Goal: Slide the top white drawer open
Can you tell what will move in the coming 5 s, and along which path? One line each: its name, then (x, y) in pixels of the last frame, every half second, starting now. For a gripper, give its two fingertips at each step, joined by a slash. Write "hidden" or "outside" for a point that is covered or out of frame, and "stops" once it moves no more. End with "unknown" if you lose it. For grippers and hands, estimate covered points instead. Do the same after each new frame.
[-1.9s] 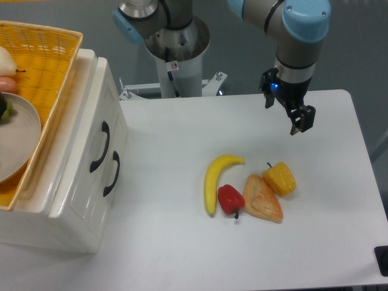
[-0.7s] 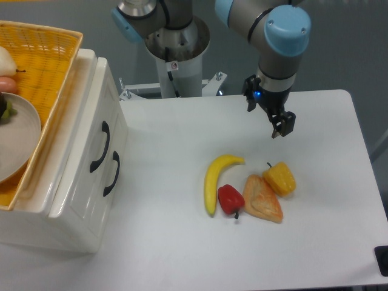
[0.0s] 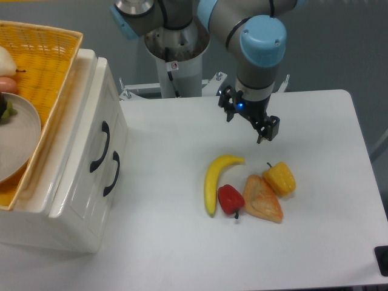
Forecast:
gripper: (259, 139)/(231, 120) (246, 146)/(213, 132) (226, 156)/(192, 144) (212, 159)/(178, 150) (197, 151)/(163, 141) (177, 152)/(142, 145) (161, 153)/(125, 146) (148, 151)/(113, 144) (148, 150)/(113, 143) (143, 151)/(108, 143) (141, 152)/(106, 144)

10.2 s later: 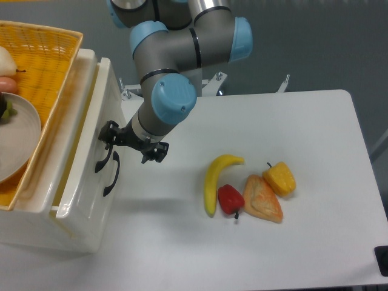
white drawer with black handle: (51, 145) (53, 146) (56, 146) (61, 146) (64, 147) (67, 148) (71, 149) (78, 149) (84, 150) (91, 150) (94, 151)
gripper: (143, 159)/(109, 146) (144, 162)/(111, 149) (147, 163)/(113, 151) (152, 163)/(119, 150) (155, 165)/(122, 152) (159, 167)/(126, 154) (163, 168)/(130, 155) (170, 168)/(137, 155) (176, 169)/(142, 155) (182, 168)/(149, 155) (186, 169)/(152, 156)

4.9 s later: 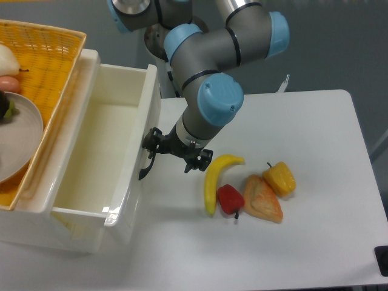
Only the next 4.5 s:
white drawer with black handle: (94, 151) (96, 151) (99, 151) (102, 151) (106, 150) (109, 150) (110, 151) stops
gripper: (185, 168)/(152, 155) (188, 169)/(155, 156) (188, 169)/(155, 155) (193, 168)/(159, 154) (197, 168)/(164, 154) (201, 168)/(168, 154) (201, 169)/(167, 155) (204, 167)/(171, 154) (204, 164)/(172, 152) (216, 161)/(183, 148)

